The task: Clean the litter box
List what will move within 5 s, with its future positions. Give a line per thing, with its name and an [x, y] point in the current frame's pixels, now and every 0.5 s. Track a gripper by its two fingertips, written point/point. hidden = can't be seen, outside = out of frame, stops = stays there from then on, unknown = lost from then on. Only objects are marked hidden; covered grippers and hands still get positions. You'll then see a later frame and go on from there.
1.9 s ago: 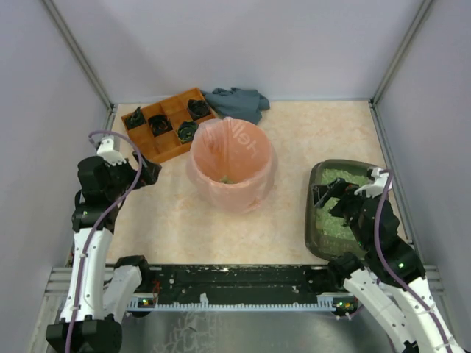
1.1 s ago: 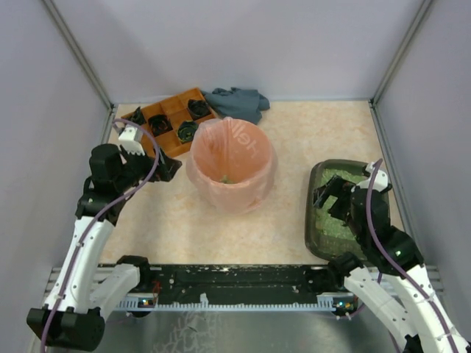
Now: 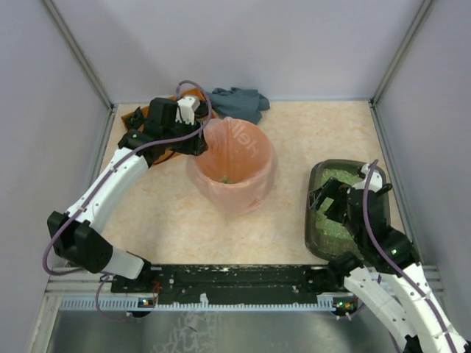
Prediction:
bin lined with pink bag: [232, 165] [224, 165] [179, 157] stops
dark litter box with green litter: [347, 211] [347, 211] [347, 211] [347, 211] [347, 211] [340, 209] [328, 206] [312, 202] [282, 194] [274, 191] [274, 191]
black slotted litter scoop: [365, 204] [365, 204] [365, 204] [365, 204] [365, 204] [357, 201] [342, 196] [324, 192] [297, 184] [291, 182] [291, 182]
robot's left gripper: [196, 145]/[207, 148] [187, 145]/[187, 145] [137, 149]/[137, 149] [119, 147]/[144, 143] [117, 136]/[145, 134] [134, 134]/[161, 136] [141, 126]/[169, 131] [147, 127]/[174, 132] [147, 127]/[174, 132] [143, 128]/[171, 133] [169, 130]/[192, 139]
robot's right gripper: [311, 192]/[335, 201] [310, 193]/[334, 202] [306, 190]/[330, 198] [308, 187]/[332, 196] [301, 181]/[319, 189] [296, 186]/[309, 193] [282, 186]/[288, 190] [268, 181]/[272, 183] [246, 166]/[250, 169] [239, 152]/[253, 159] [281, 141]/[300, 145]

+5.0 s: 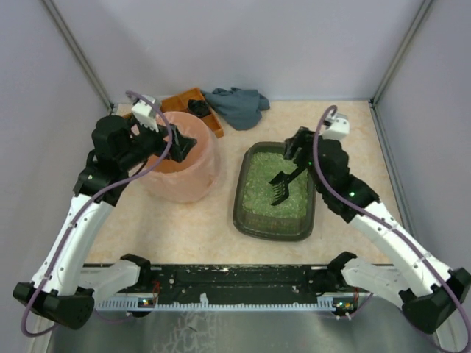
black slotted litter scoop: [291, 182] [291, 182] [291, 182] [291, 182] [291, 182] [292, 181] [287, 169] [279, 175] [274, 178] [270, 181] [271, 186]
robot's left gripper: [174, 131]/[196, 140] [220, 155]/[236, 169] [226, 139]/[243, 153] [226, 139]/[243, 154] [226, 142]/[242, 157] [226, 142]/[241, 157] [222, 139]/[241, 155] [234, 167]/[249, 178] [236, 189]/[250, 195] [240, 198]/[245, 200] [240, 198]/[245, 200]
robot's right gripper: [287, 140]/[306, 144] [290, 166]/[305, 169] [288, 172]/[298, 174] [289, 167]/[298, 170] [286, 169]/[292, 171] [292, 170]/[294, 170] [283, 155]/[286, 154] [277, 161]/[279, 161] [273, 166]/[276, 166] [268, 171]/[270, 171] [271, 176]/[273, 177]

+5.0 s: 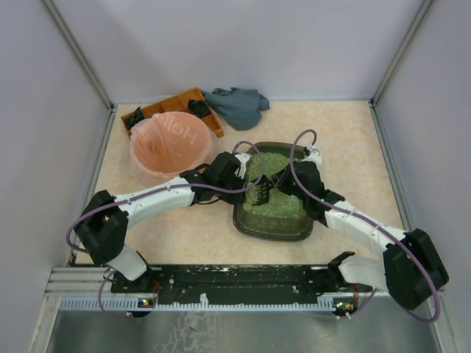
black slotted litter scoop: [272, 187] [282, 189] [290, 184] [295, 187] [294, 186] [296, 180] [288, 148] [227, 115] [198, 112] [214, 118] [271, 138]
green litter clump: hidden [258, 193] [269, 185] [278, 187] [283, 184] [281, 180] [268, 149] [209, 126] hidden hidden hidden
robot's left gripper: [239, 198]/[245, 200] [238, 166]/[250, 175] [221, 145]/[239, 158] [209, 136]/[229, 149] [204, 139]/[224, 151] [197, 137]/[218, 149] [162, 141]/[187, 148] [146, 152]/[172, 157] [144, 154]/[169, 159] [151, 154]/[177, 160] [194, 141]/[217, 153]
robot's right gripper: [273, 177]/[274, 178] [288, 179]/[290, 180] [306, 177]/[307, 178] [309, 178]/[309, 179] [312, 177]/[312, 179] [313, 175]/[313, 176] [307, 139]/[307, 141] [240, 100]/[242, 101] [191, 98]/[194, 97] [203, 102]/[205, 100] [280, 123]/[282, 123]

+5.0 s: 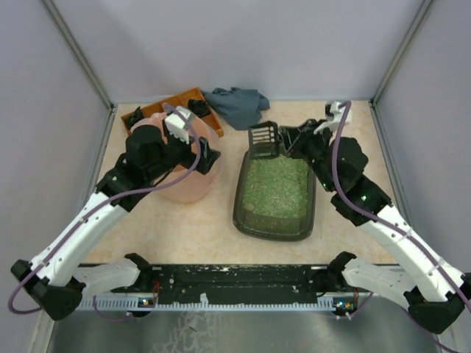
black slotted litter scoop: [274, 140] [286, 170] [281, 165] [274, 160] [269, 164] [273, 172] [279, 178] [287, 179] [293, 179] [294, 180] [296, 175]
small green litter clump: hidden hidden hidden hidden hidden hidden hidden [266, 176] [275, 176] [277, 180] [281, 177]
robot's left gripper: [197, 140]/[220, 153] [237, 150]/[253, 160] [237, 156]/[250, 162] [243, 167]/[252, 171] [244, 167]/[250, 171] [244, 167]/[251, 171] [244, 159]/[254, 165] [237, 137]/[251, 148] [203, 136]/[221, 147] [185, 146]/[205, 154] [185, 147]/[204, 154]
robot's right gripper: [282, 126]/[284, 126] [293, 156]/[295, 157] [287, 153]/[289, 154] [276, 149]/[277, 150] [273, 155]/[274, 156] [273, 165]/[275, 165] [287, 168]/[289, 169] [300, 171]/[301, 173] [308, 172]/[308, 173] stops

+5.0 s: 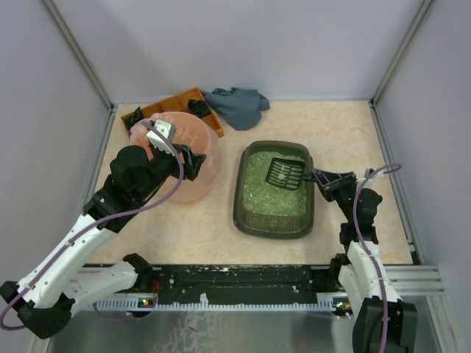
black slotted litter scoop: [297, 175] [297, 175] [294, 171] [268, 128] [211, 111] [197, 122] [222, 130] [273, 169] [292, 189] [284, 194] [279, 193]
small green litter clump: [281, 176] [279, 176] [276, 172] [250, 129] [197, 119] hidden hidden hidden hidden hidden hidden
robot's left gripper: [185, 147]/[204, 154] [186, 147]/[206, 155] [185, 147]/[206, 154] [171, 143]/[192, 149] [152, 145]/[174, 150] [152, 148]/[175, 153] [177, 142]/[200, 150] [230, 169]/[246, 177] [235, 195]/[250, 202] [239, 201]/[247, 204] [239, 201]/[246, 204]
robot's right gripper: [313, 170]/[313, 171] [313, 169]/[313, 171] [310, 164]/[310, 165] [284, 112]/[285, 113] [212, 99]/[214, 100] [181, 116]/[183, 115] [237, 100]/[240, 99] [299, 157]/[302, 157] [292, 180]/[295, 180] [283, 182]/[285, 182] [272, 187]/[273, 188]

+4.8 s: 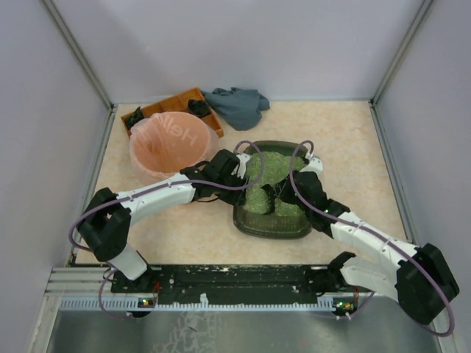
black slotted litter scoop: [277, 196] [282, 187] [287, 178] [293, 169] [295, 164] [283, 183] [271, 190] [270, 194] [276, 192] [285, 187] [289, 185]
green litter clump: hidden hidden hidden hidden hidden hidden hidden hidden [261, 201] [269, 193] [275, 188]
robot's left gripper: [239, 201]/[246, 204] [239, 200]/[247, 204] [240, 188]/[250, 193] [238, 189]/[249, 195] [238, 192]/[247, 197] [236, 200]/[242, 203] [239, 201]/[243, 203] [240, 201]/[243, 203] [239, 182]/[251, 189] [231, 161]/[244, 170] [216, 155]/[230, 163]
robot's right gripper: [275, 187]/[277, 188] [273, 186]/[275, 186] [294, 181]/[296, 182] [294, 155]/[296, 156] [296, 148]/[298, 148] [282, 168]/[285, 168] [266, 177]/[268, 177] [267, 182]/[269, 183] [283, 181]/[285, 182] [296, 177]/[297, 178] [306, 174]/[307, 176]

